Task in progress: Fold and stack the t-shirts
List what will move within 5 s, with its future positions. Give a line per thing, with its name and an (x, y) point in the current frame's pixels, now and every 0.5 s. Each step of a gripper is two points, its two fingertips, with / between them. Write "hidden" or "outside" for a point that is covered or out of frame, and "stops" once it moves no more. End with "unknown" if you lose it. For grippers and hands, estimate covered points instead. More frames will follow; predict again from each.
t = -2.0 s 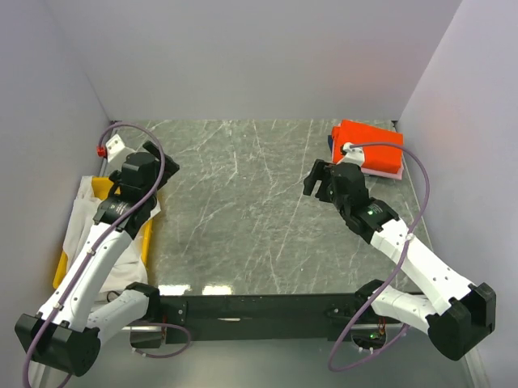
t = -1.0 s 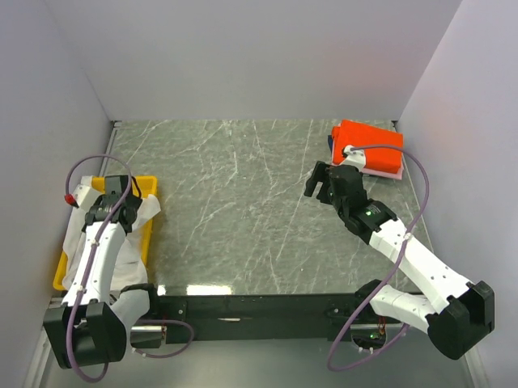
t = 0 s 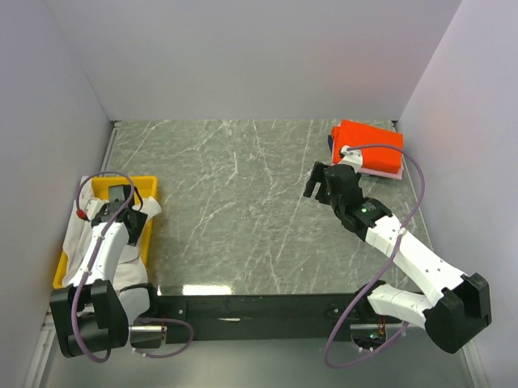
white t-shirt: (105, 242) (106, 242) (112, 233) (140, 186) (208, 138) (261, 181) (260, 192) (260, 192) (260, 191) (256, 179) (249, 162)
robot's left gripper: (134, 238)/(140, 224) (132, 232)/(132, 232) (97, 164)/(97, 164) (123, 97)/(123, 97) (184, 39)/(184, 39) (206, 114)/(220, 99) (208, 196)/(224, 186) (226, 210)/(239, 201) (246, 203)/(248, 202) (238, 171)/(238, 171) (219, 109)/(224, 108)
robot's right gripper: (309, 183)/(333, 189) (309, 183)/(333, 189) (308, 184)/(332, 189) (308, 184)/(332, 189) (310, 182)/(333, 188) (313, 182)/(336, 189) (294, 204)/(315, 208) (285, 223)/(304, 224) (290, 229)/(291, 229) (285, 190)/(285, 190) (299, 144)/(299, 144)

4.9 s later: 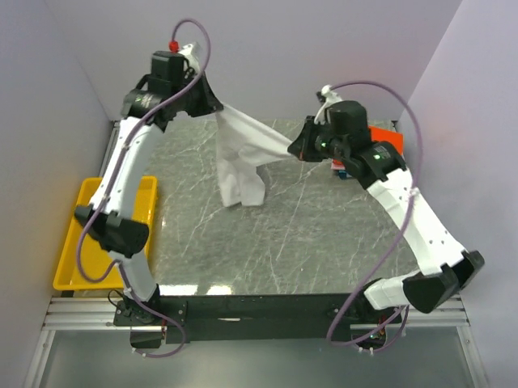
white t-shirt: (245, 154) (258, 184) (261, 190) (261, 189) (262, 189) (244, 166) (239, 170) (240, 193) stops
robot's left gripper: (222, 107)/(222, 107) (224, 176)/(241, 173) (204, 186)/(220, 183) (195, 185)/(210, 179) (200, 186)/(208, 183) (192, 154)/(192, 154) (166, 106)/(169, 105) (189, 170)/(202, 164) (182, 215)/(197, 210) (183, 226)/(196, 221) (188, 227)/(192, 226)
robot's right gripper: (290, 148)/(290, 148) (324, 198)/(324, 198) (321, 207)/(321, 207) (319, 206)/(319, 206) (319, 206)/(319, 206) (325, 182)/(325, 182) (351, 160)/(351, 160) (327, 198)/(327, 198) (322, 198)/(322, 198) stops

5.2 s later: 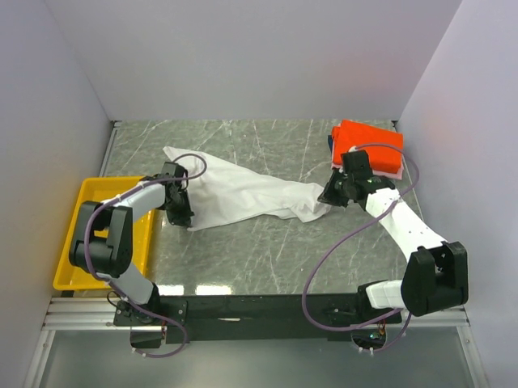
white t-shirt: (240, 194) (244, 169) (231, 178) (231, 178) (231, 178) (231, 178) (231, 178) (233, 175) (250, 150) (258, 132) (256, 167)
robot's left gripper: (190, 225)/(190, 225) (149, 136)/(149, 136) (168, 181)/(168, 181) (168, 179)/(168, 179) (169, 179)/(169, 179) (169, 179)/(169, 179) (169, 179)/(169, 179) (169, 161)/(169, 161) (159, 107)/(159, 107) (116, 55)/(116, 55) (160, 88)/(160, 88)
robot's right gripper: (320, 198)/(320, 198) (328, 164)/(340, 170) (304, 204)/(317, 210) (247, 211)/(256, 212) (251, 211)/(261, 211) (250, 213)/(258, 212) (254, 213)/(254, 213) (279, 191)/(279, 191) (333, 110)/(333, 110) (428, 68)/(428, 68) (367, 77)/(367, 77)

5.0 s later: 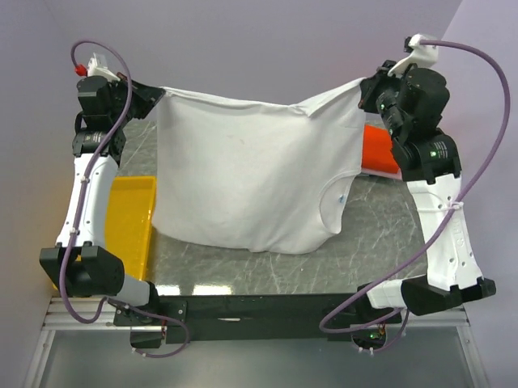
white t-shirt: (256, 170) (285, 120) (277, 151) (268, 194) (261, 223) (261, 223) (261, 221) (262, 214) (262, 207) stops
robot's left gripper: (161, 89)/(161, 89) (141, 81)/(141, 81) (115, 107)/(115, 107) (177, 135)/(181, 131) (199, 146)/(212, 135) (201, 177)/(214, 165) (206, 186)/(218, 175) (210, 174)/(222, 163) (211, 166)/(224, 157) (210, 162)/(223, 153) (208, 185)/(222, 175)
robot's right gripper: (366, 79)/(366, 79) (412, 81)/(412, 81) (469, 77)/(469, 77) (352, 92)/(355, 92) (317, 142)/(338, 145) (312, 194)/(330, 201) (311, 199)/(329, 206) (310, 186)/(327, 194) (308, 180)/(325, 187) (298, 175)/(315, 182) (294, 198)/(311, 205)

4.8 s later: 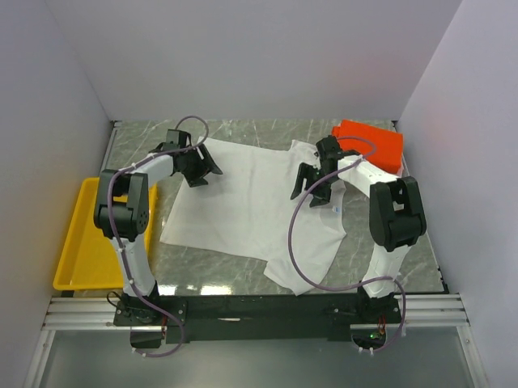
white t-shirt: (262, 207) (262, 205) (267, 193) stops
robot's left gripper: (208, 182)/(222, 172) (211, 183)/(225, 173) (218, 168)/(231, 160) (205, 166)/(220, 158) (177, 196)/(186, 192) (166, 213)/(174, 210) (165, 213)/(171, 211) (168, 216)/(174, 213) (173, 213)/(173, 213) (173, 209)/(173, 209) (171, 207)/(171, 207)
robot's right gripper: (292, 198)/(309, 205) (296, 200)/(313, 207) (301, 188)/(318, 195) (302, 178)/(320, 184) (302, 177)/(319, 183) (303, 183)/(320, 189) (303, 185)/(320, 191) (302, 184)/(320, 191) (302, 184)/(319, 191) (291, 224)/(309, 228) (303, 262)/(315, 264)

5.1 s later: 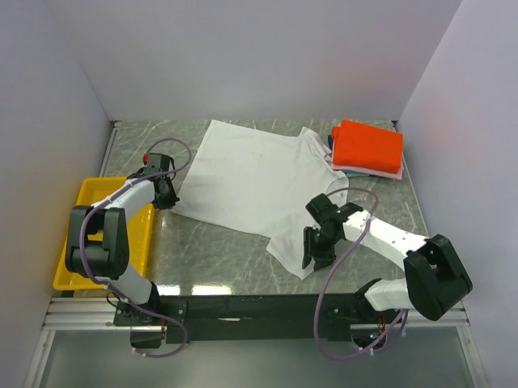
white t-shirt: (268, 190) (267, 190) (267, 190) (266, 190) (265, 191) (262, 193) (260, 193) (259, 187) (259, 181) (260, 177) (260, 176)
robot's left gripper: (170, 206)/(170, 206) (169, 207)/(169, 207) (168, 208)/(168, 208) (168, 208)/(168, 208) (163, 207)/(163, 207) (160, 210)/(160, 210) (164, 203)/(164, 203) (172, 189)/(172, 189) (179, 167)/(179, 167) (182, 159)/(182, 159) (180, 160)/(185, 158)
robot's right gripper: (303, 267)/(313, 269) (299, 278)/(307, 279) (298, 280)/(305, 280) (301, 282)/(301, 282) (306, 283)/(306, 283) (309, 286)/(309, 286) (302, 264)/(302, 264) (308, 227)/(308, 227) (316, 200)/(316, 200) (321, 181)/(321, 181) (319, 182)/(319, 182)

